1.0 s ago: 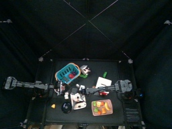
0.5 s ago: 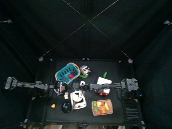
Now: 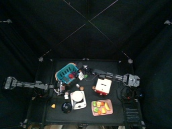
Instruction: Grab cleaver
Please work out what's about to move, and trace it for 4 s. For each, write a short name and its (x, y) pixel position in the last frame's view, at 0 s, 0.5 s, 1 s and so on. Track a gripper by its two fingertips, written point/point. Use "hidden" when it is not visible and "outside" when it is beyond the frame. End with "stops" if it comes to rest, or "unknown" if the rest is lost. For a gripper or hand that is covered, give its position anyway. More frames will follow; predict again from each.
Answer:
robot's right gripper: (73, 78)/(76, 73) (77, 71)/(80, 68) (79, 70)/(83, 67) (80, 73)/(84, 69) (81, 72)/(85, 68) (81, 73)/(85, 69) (81, 72)/(86, 68) stops

